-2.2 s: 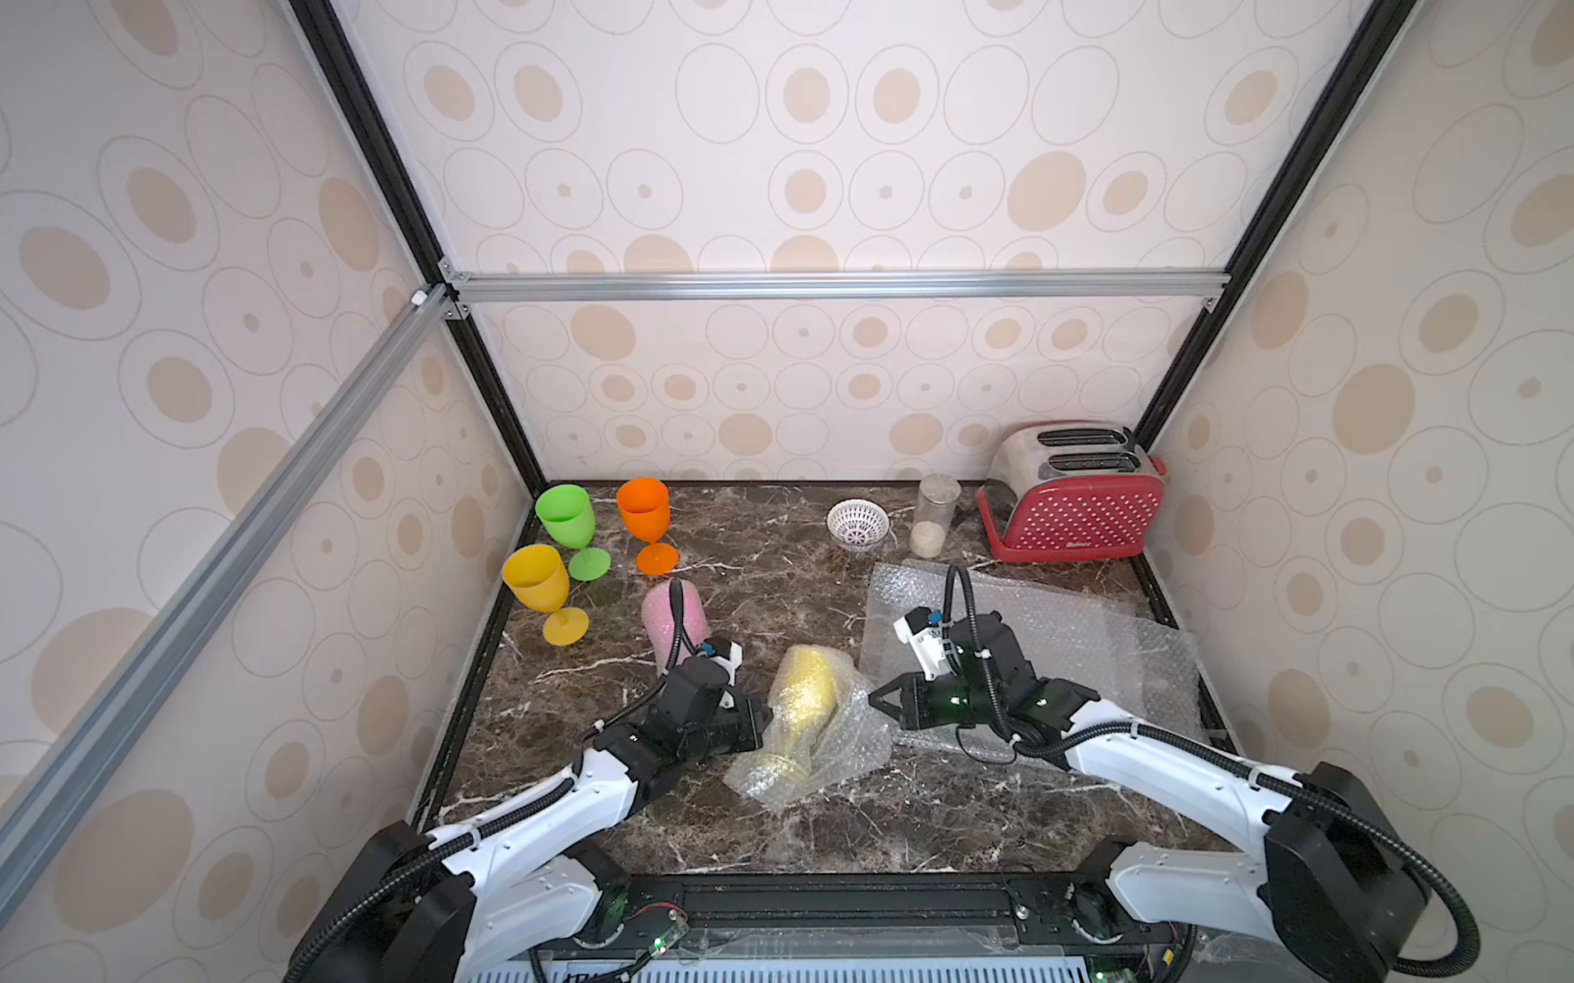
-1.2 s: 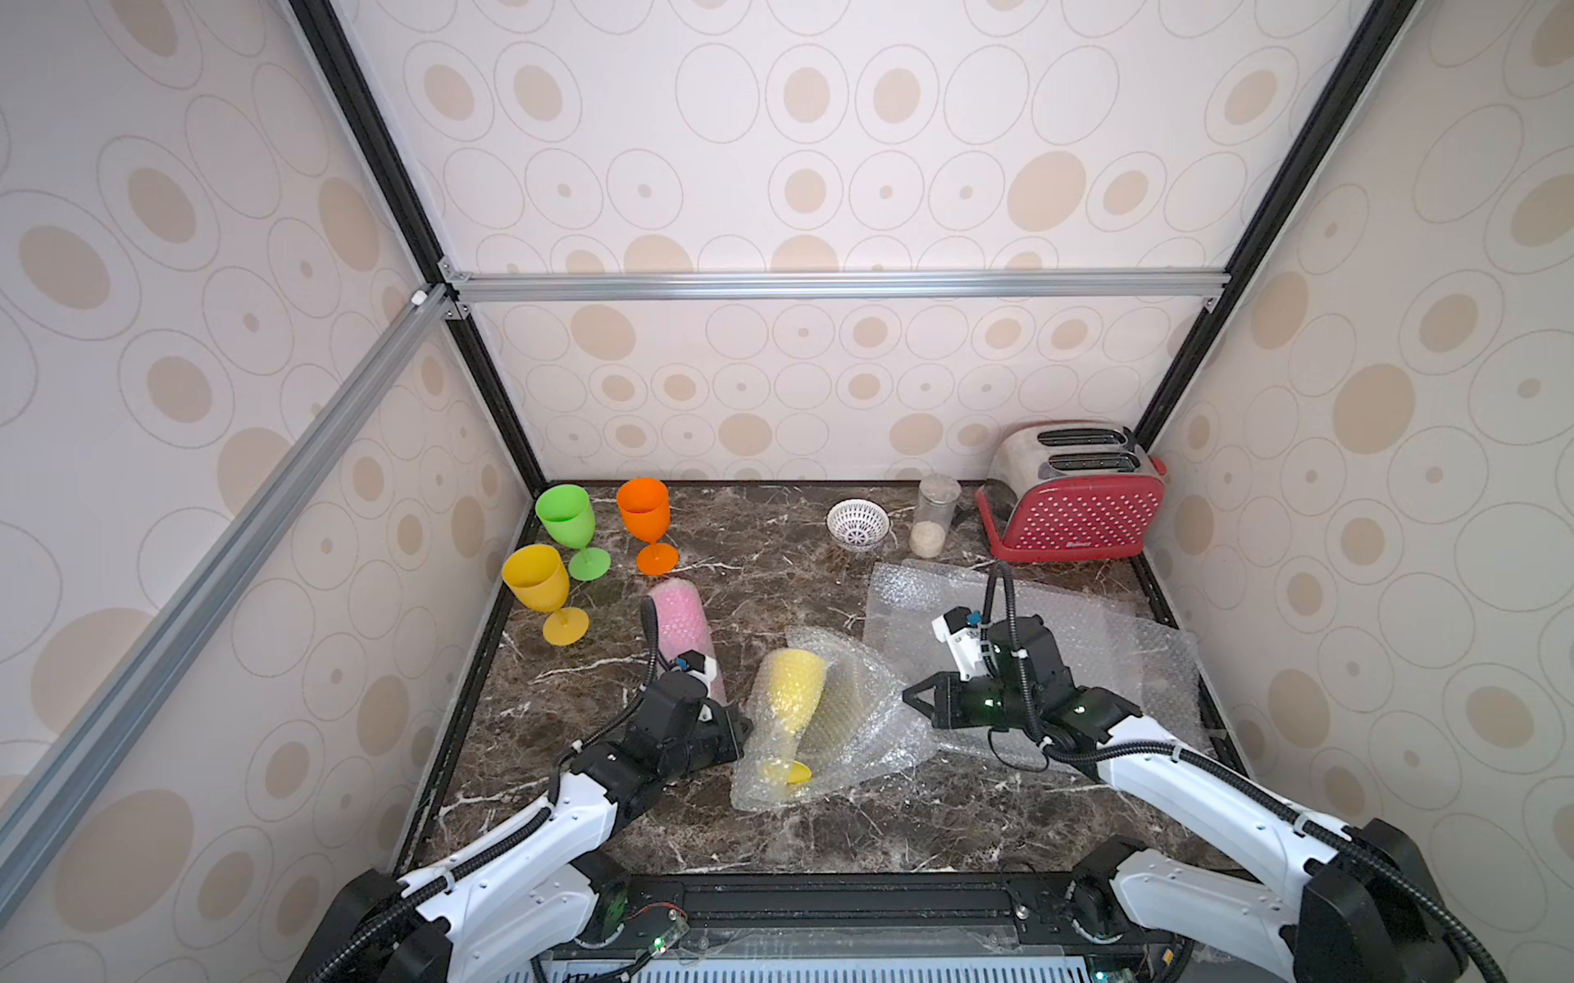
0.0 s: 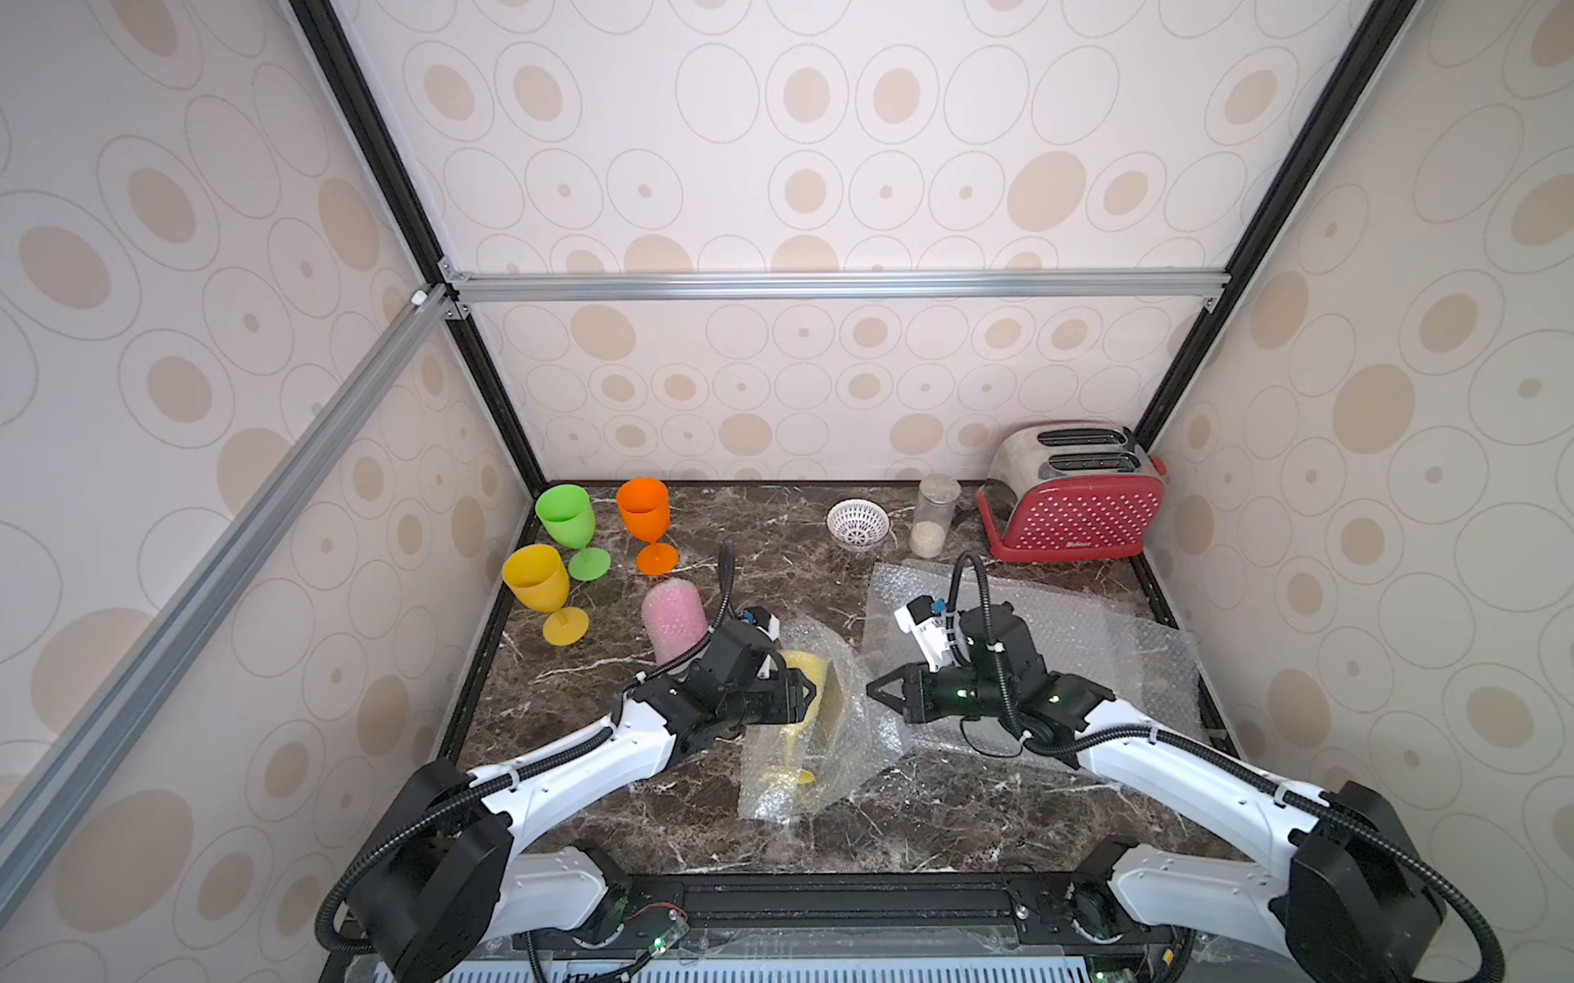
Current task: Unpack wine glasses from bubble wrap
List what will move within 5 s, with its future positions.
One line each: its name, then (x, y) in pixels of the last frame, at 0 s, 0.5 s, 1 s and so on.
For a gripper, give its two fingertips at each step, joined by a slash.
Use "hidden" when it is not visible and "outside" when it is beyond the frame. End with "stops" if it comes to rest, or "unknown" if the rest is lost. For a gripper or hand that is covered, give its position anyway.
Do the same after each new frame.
clear bubble wrap sheet: (817, 723) (814, 723) (825, 726) (832, 727) (839, 726) (844, 725) (853, 720) (869, 725) (870, 734) (864, 738) (858, 741)
robot's left gripper: (779, 692)/(814, 691) (782, 692)/(794, 692) (778, 695)/(780, 695) (743, 699)/(744, 699) (724, 697)/(751, 694) (762, 670)/(804, 673) (769, 669)/(777, 670) (735, 668)/(740, 667) (736, 687)/(741, 687) (736, 687)/(747, 685) (717, 676)/(744, 673)
robot's right gripper: (867, 689)/(867, 689) (870, 689)/(870, 689) (890, 687)/(890, 687) (923, 688)/(923, 688) (919, 697)/(919, 697) (907, 694)/(907, 694) (924, 693)/(924, 693) (975, 715)/(975, 715) (979, 742)/(980, 742) (977, 717)/(999, 725) (872, 725)/(896, 723)

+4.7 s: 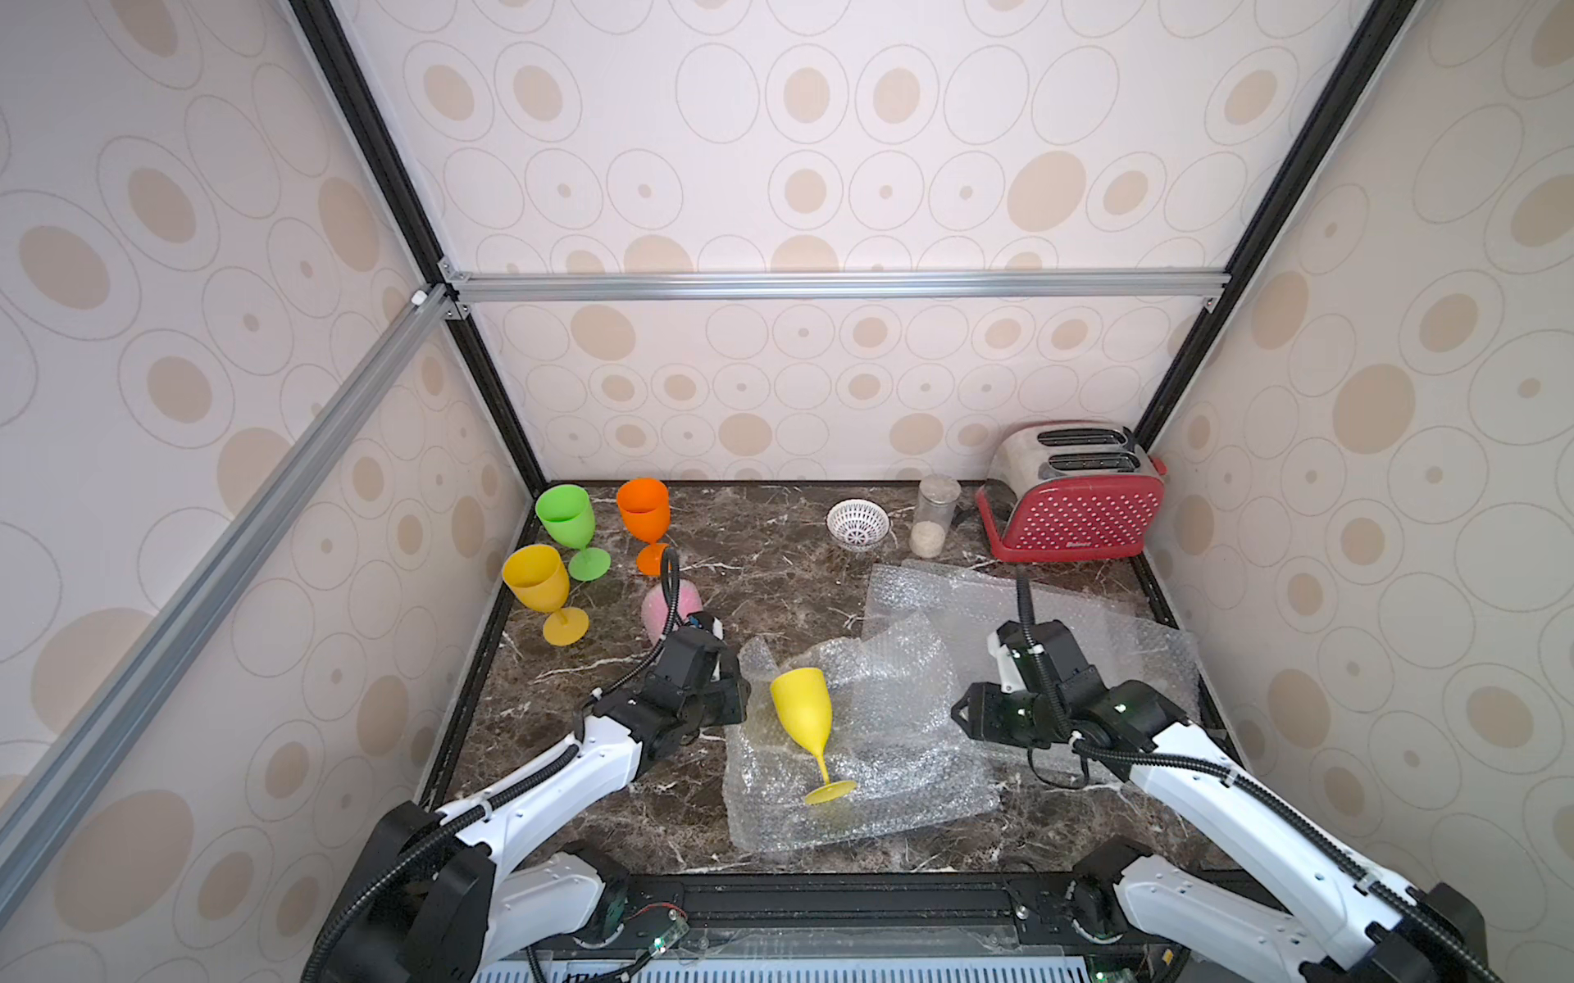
yellow wine glass: (807, 725) (807, 725) (809, 725) (819, 715) (831, 702) (838, 703) (837, 710) (835, 713) (833, 714) (819, 688) (787, 621)
robot's left gripper: (728, 690)/(747, 688) (714, 675)/(740, 672) (713, 682)/(739, 679) (714, 683)/(740, 680) (729, 678)/(754, 675) (763, 668)/(785, 666) (783, 671)/(800, 670) (795, 683)/(806, 684) (802, 689)/(804, 689) (790, 680)/(791, 681) (765, 596)/(767, 596)
robot's right gripper: (952, 711)/(977, 716) (830, 742)/(853, 737) (815, 769)/(835, 764) (825, 766)/(830, 764) (842, 749)/(845, 747) (857, 748)/(859, 744) (858, 750)/(861, 746) (859, 747)/(861, 743) (861, 750)/(864, 745) (860, 753)/(870, 737) (877, 729)/(890, 713)

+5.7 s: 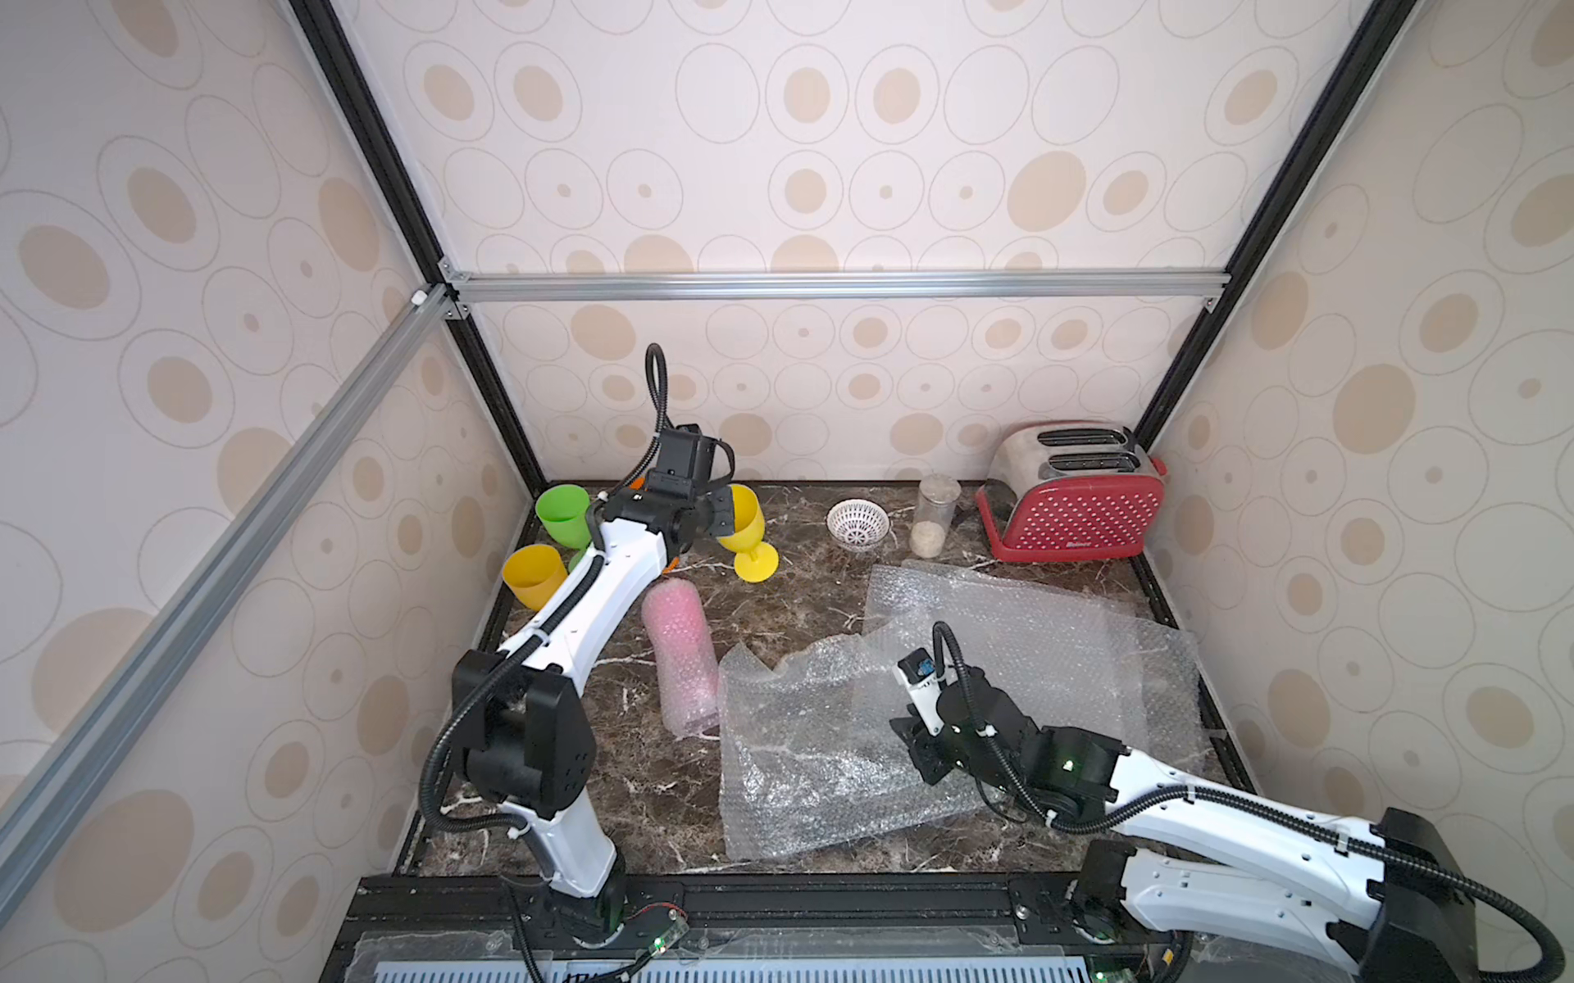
clear bubble wrap sheet: (856, 742) (856, 742) (856, 742) (856, 742) (856, 742) (856, 742) (856, 742) (856, 735) (856, 715) (893, 688) (951, 660)
robot's left gripper: (707, 509)/(709, 509) (694, 510)/(696, 510) (684, 503)/(697, 502) (674, 481)/(718, 479) (678, 545)/(726, 545) (701, 677)/(747, 677) (701, 750)/(741, 747) (727, 744)/(736, 743) (735, 719)/(737, 719) (763, 677)/(766, 677) (842, 635)/(844, 636)
robot's right gripper: (890, 721)/(905, 709) (881, 726)/(896, 716) (884, 723)/(899, 713) (895, 720)/(911, 712) (928, 703)/(945, 700) (960, 713)/(984, 714) (968, 740)/(1001, 745) (959, 762)/(976, 765) (957, 747)/(957, 747) (990, 727)/(990, 727) (1068, 704)/(1068, 704)

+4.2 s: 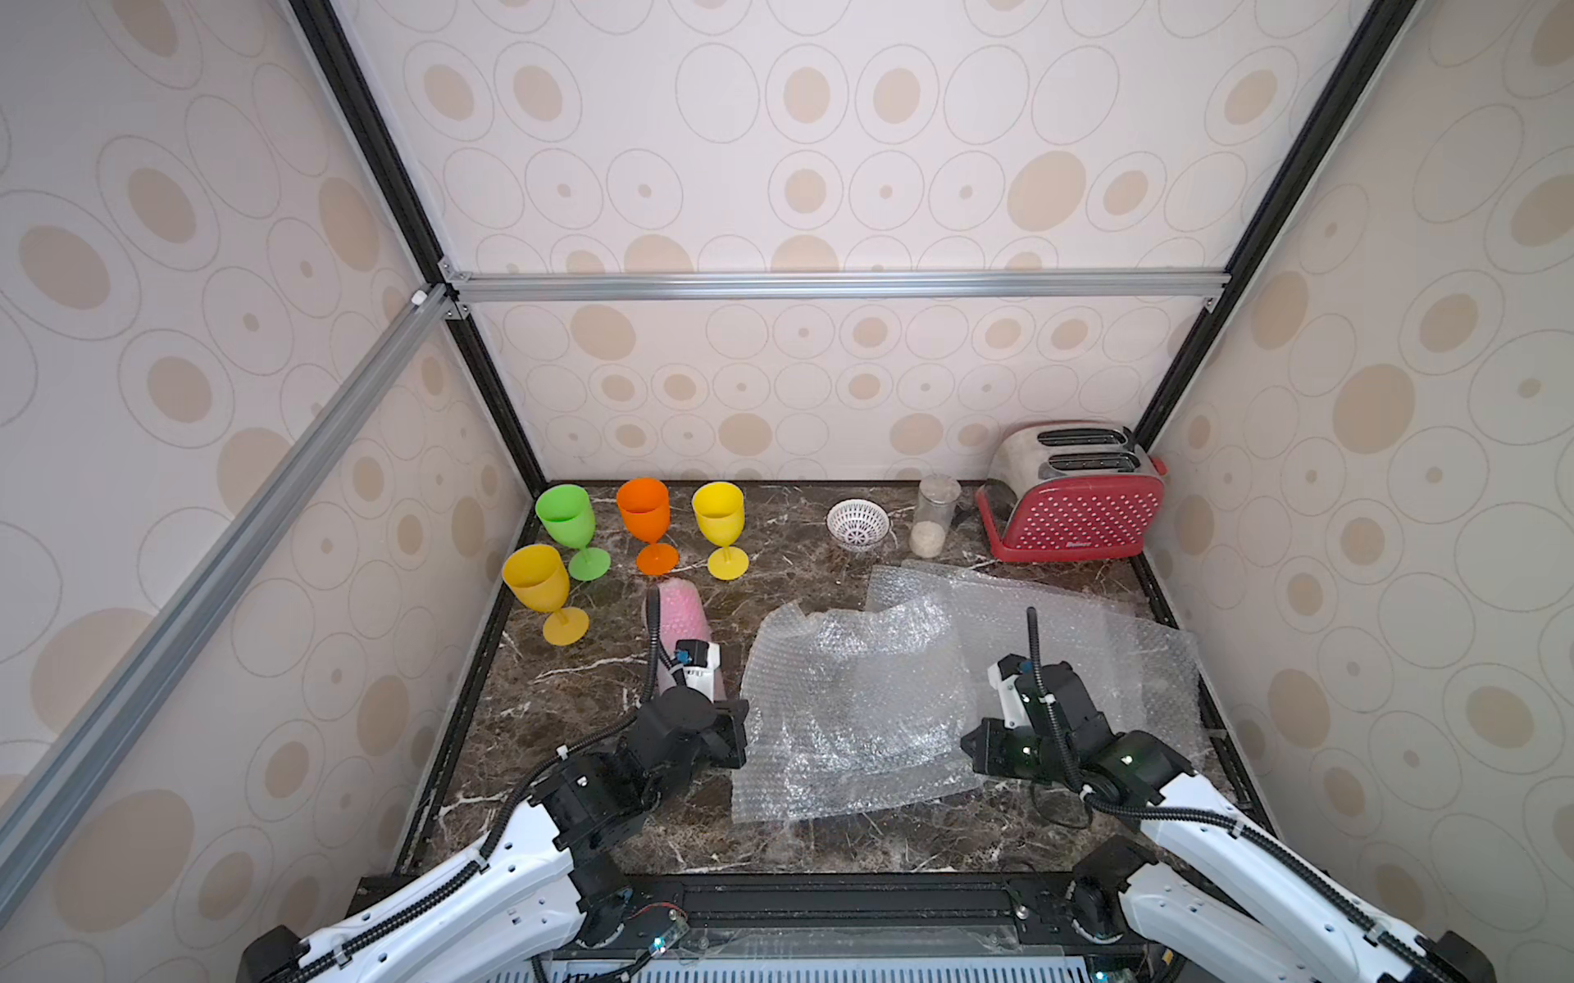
clear bubble wrap sheet: (856, 708) (917, 674) (970, 657) (989, 658) (980, 663) stops
robot's left gripper: (744, 705)/(746, 706) (790, 664)/(792, 664) (875, 621)/(877, 621) (883, 638)/(889, 639) (860, 628)/(893, 635) (813, 609)/(855, 615) (743, 649)/(788, 651) (683, 684)/(732, 674) (709, 686)/(718, 684) (751, 705)/(756, 705) (661, 689)/(711, 676)
robot's right gripper: (962, 741)/(962, 741) (1023, 712)/(1023, 712) (1087, 697)/(1087, 697) (1092, 705)/(1093, 705) (1082, 693)/(1112, 717) (1081, 679)/(1116, 706) (1020, 677)/(1052, 693) (942, 676)/(973, 682) (923, 677)/(951, 681) (901, 687)/(928, 686) (890, 692)/(918, 691)

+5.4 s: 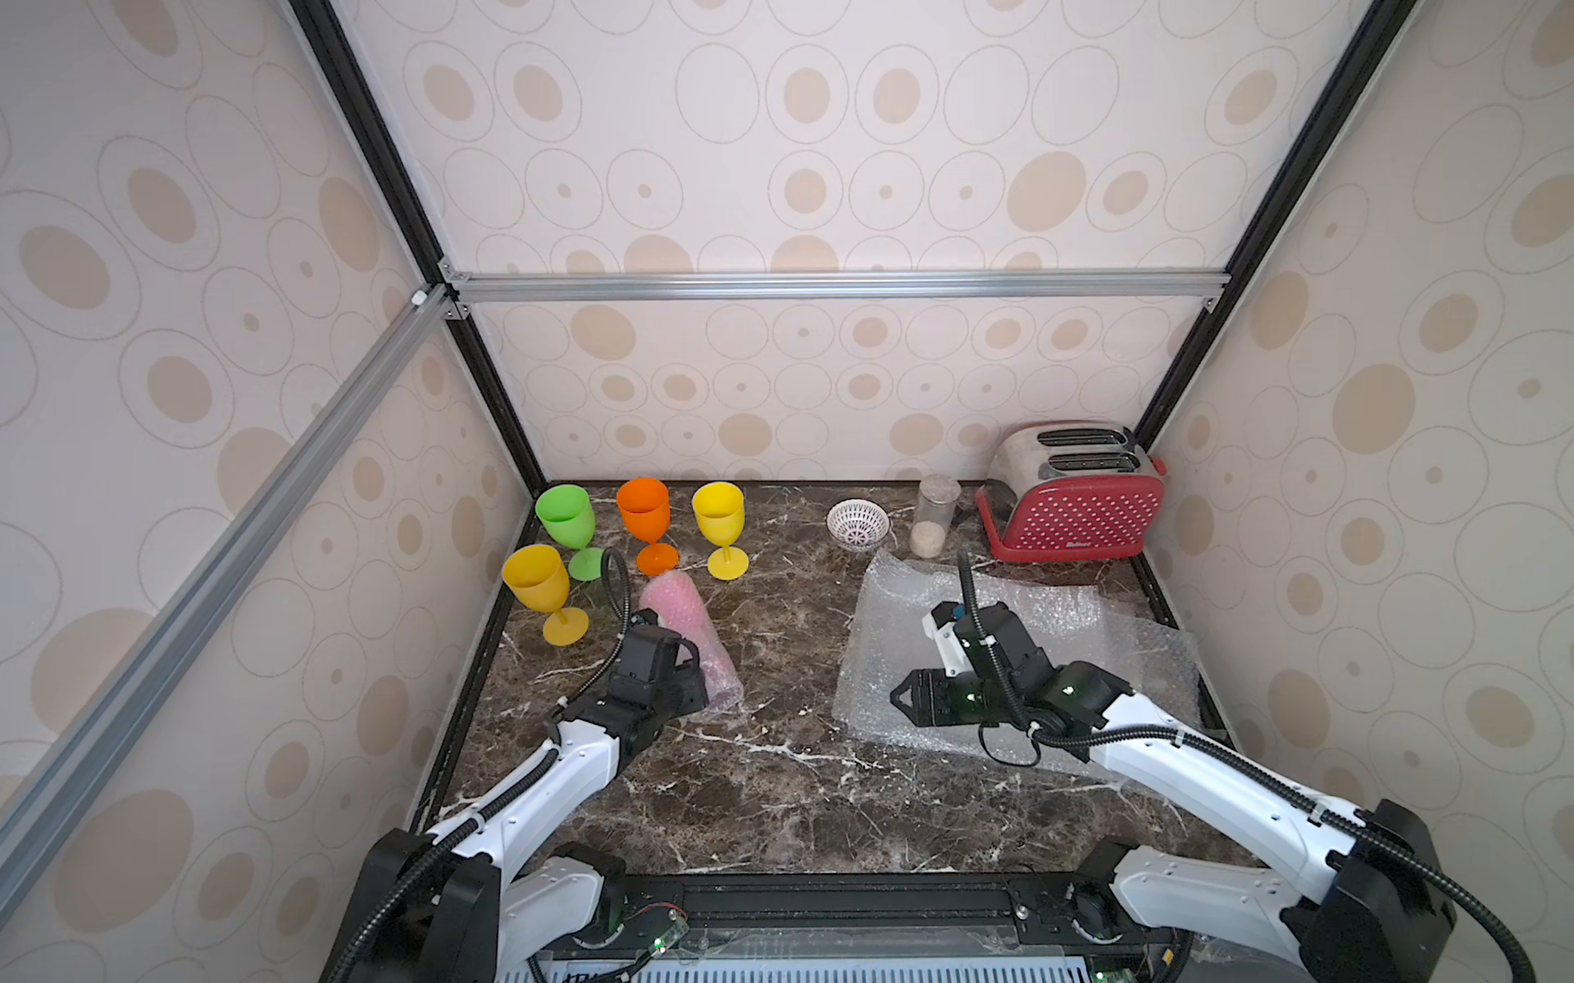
bubble-wrapped pink wine glass: (694, 641) (689, 639) (719, 645) (762, 668) (758, 668) (763, 667) (778, 659) (787, 654) (790, 651) (796, 647) (801, 643)
robot's left gripper: (666, 685)/(700, 675) (688, 677)/(690, 676) (725, 667)/(727, 667) (753, 700)/(760, 703) (705, 665)/(731, 666) (717, 676)/(740, 674) (757, 648)/(779, 647) (782, 631)/(802, 631) (787, 622)/(808, 622) (749, 612)/(774, 610) (761, 666)/(786, 660)
robot's right gripper: (891, 696)/(919, 695) (890, 695)/(919, 693) (889, 695)/(918, 694) (888, 695)/(917, 694) (886, 696)/(914, 695) (882, 698)/(910, 697) (869, 683)/(897, 681) (817, 680)/(845, 675) (810, 683)/(825, 681) (822, 676)/(834, 675) (834, 675)/(846, 674)

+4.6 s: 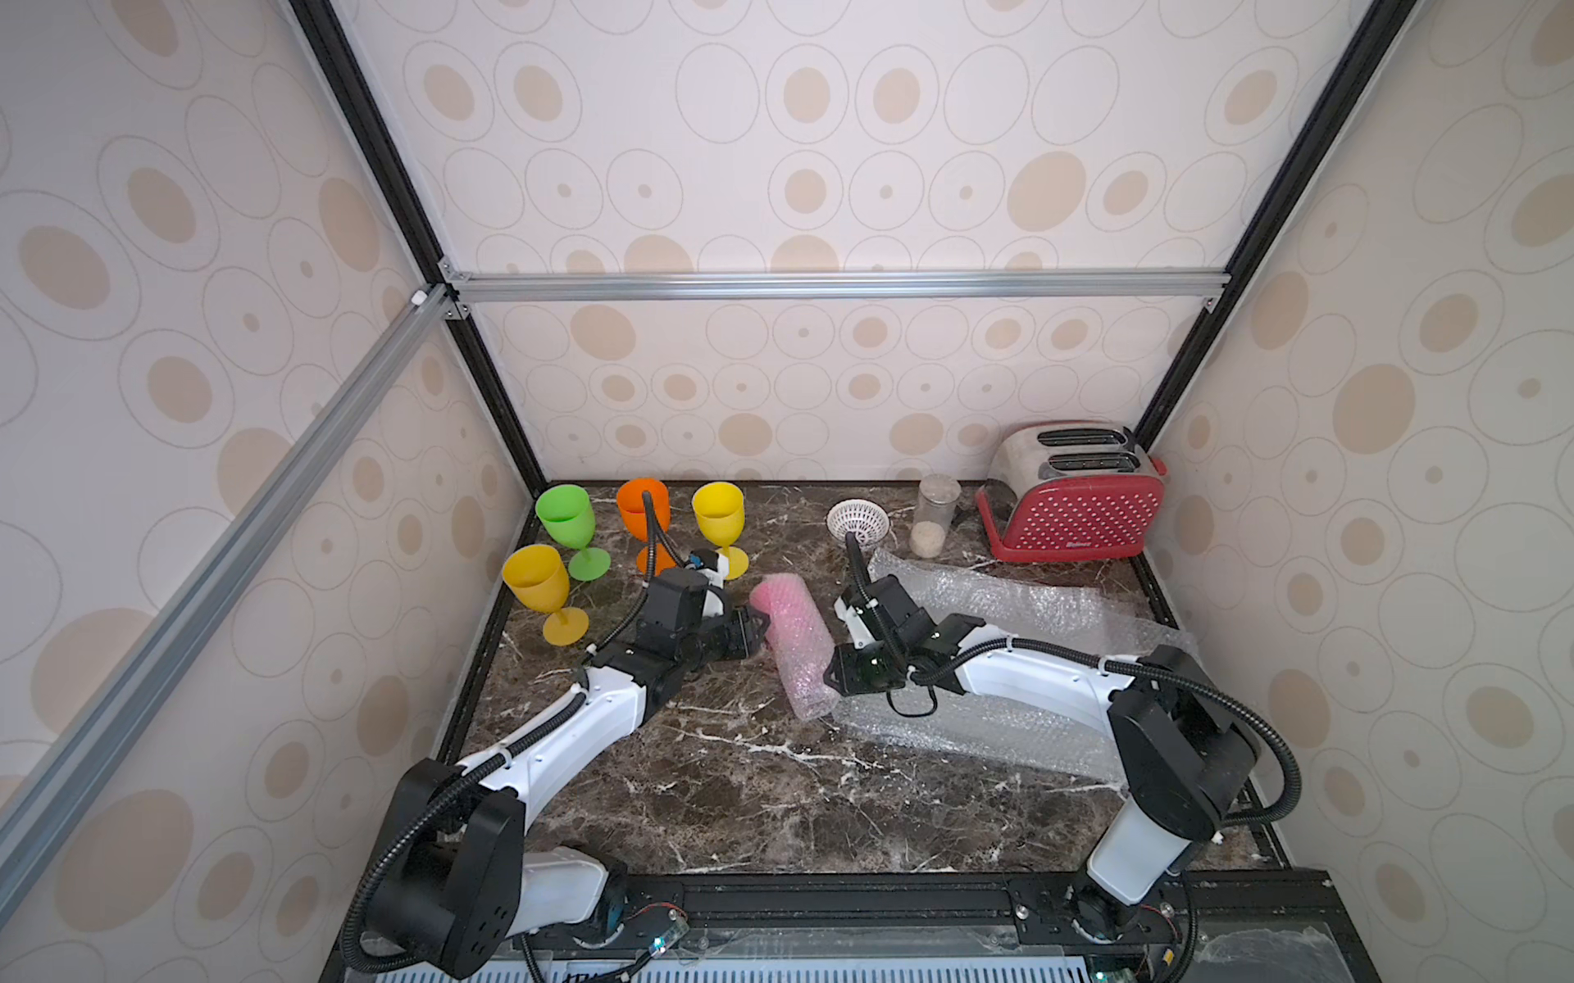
bubble-wrapped pink wine glass: (797, 646) (802, 643) (800, 640) (792, 637) (779, 656) (784, 685) (796, 694) stops
robot's left gripper: (746, 623)/(770, 621) (766, 667)/(790, 660) (780, 671)/(799, 664) (793, 664)/(794, 664) (764, 672)/(765, 672) (778, 717)/(780, 717) (787, 719)/(789, 719) (776, 704)/(797, 710) (763, 689)/(799, 690) (775, 701)/(801, 699) (788, 693)/(794, 693)
robot's right gripper: (825, 675)/(837, 674) (835, 676)/(847, 675) (834, 679)/(846, 679) (829, 681)/(844, 680) (823, 688)/(844, 684) (823, 678)/(846, 672) (798, 708)/(823, 699) (813, 704)/(830, 699) stops

